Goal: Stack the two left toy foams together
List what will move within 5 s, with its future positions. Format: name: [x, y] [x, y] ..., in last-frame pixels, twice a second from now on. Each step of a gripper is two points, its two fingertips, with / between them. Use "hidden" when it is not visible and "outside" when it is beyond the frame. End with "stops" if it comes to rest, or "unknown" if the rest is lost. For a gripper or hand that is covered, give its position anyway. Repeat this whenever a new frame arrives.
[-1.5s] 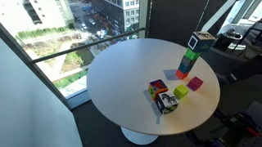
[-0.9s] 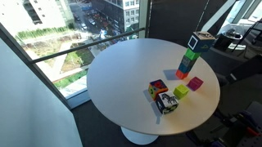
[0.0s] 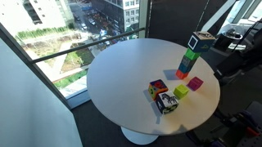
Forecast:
gripper: [243, 70]/[218, 77] [232, 73]/[211, 81] [219, 76]/[200, 83] [213, 82]/[195, 89] [209, 86]/[192, 94] [202, 86]/[185, 93] [199, 85]/[181, 92] [198, 86]/[181, 93] [196, 89]/[179, 96] [189, 92]/[173, 98] [183, 92]/[167, 98]

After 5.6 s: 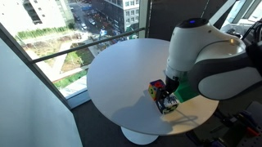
black and white zebra foam cube: [167, 102] [167, 103] [167, 104] [167, 104] [174, 104] [175, 98] [172, 90] [167, 87] [162, 84] [160, 81] [161, 81]
gripper: [178, 95]/[163, 101] [178, 96]/[163, 103] [177, 97]/[162, 103] [175, 100]/[165, 104] [179, 101]/[174, 104] [180, 94]/[176, 96] [177, 87]/[173, 89] [172, 83]/[168, 85] [167, 82]/[164, 83] [164, 78]/[161, 79] [165, 78]/[162, 79]

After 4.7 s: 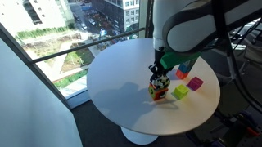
gripper: [164, 77]/[160, 79] [166, 78]/[163, 80] [166, 79]/[163, 80] [168, 78]/[160, 82] [174, 77]/[159, 84] [177, 72]/[162, 79] [179, 68]/[163, 74] [192, 65]/[175, 70] [212, 63]/[193, 70] [228, 59]/[210, 67] [238, 51]/[221, 59]

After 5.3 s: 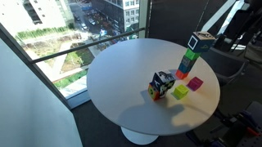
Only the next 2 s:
gripper: [242, 45]/[225, 51] [241, 40]/[225, 43] stops

